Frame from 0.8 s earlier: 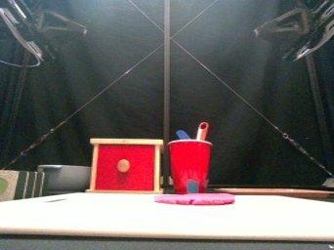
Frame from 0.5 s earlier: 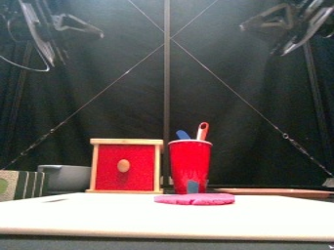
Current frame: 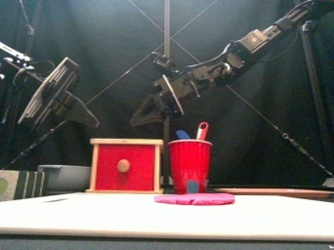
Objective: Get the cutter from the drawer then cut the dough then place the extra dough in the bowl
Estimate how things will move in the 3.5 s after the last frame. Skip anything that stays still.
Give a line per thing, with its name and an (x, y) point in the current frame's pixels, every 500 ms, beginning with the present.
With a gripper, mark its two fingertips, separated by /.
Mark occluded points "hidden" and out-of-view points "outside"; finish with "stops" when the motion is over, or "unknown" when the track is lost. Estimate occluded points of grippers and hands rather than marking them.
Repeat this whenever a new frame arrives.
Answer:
left gripper: (98, 123)/(96, 126) (114, 149)/(112, 152) (121, 155)/(114, 162) (128, 161)/(117, 173) (134, 167)/(119, 183) (131, 166)/(120, 179) (129, 165)/(120, 176) (128, 164)/(118, 176)
right gripper: (131, 123)/(133, 125) (126, 138)/(129, 139) (125, 138)/(127, 139) (123, 137)/(125, 139) stops

